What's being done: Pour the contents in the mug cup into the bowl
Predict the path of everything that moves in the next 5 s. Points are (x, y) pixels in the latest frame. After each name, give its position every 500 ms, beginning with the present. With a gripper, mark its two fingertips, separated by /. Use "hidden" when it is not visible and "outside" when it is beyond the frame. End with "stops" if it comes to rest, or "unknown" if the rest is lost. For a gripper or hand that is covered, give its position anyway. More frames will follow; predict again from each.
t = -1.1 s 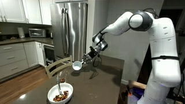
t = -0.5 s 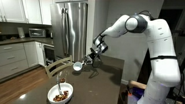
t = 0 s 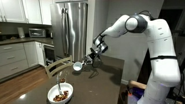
white mug: (78, 66) (78, 67) (79, 69) (79, 70) (79, 70) (79, 70) (79, 70) (79, 70) stops
gripper: (83, 65)/(82, 64) (83, 66)/(82, 65) (83, 68)/(82, 67) stops

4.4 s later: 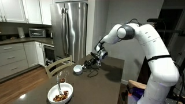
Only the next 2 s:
gripper: (83, 69)/(82, 68) (83, 69)/(82, 68) (84, 69)/(81, 66) (85, 68)/(81, 63) (84, 66)/(80, 61)

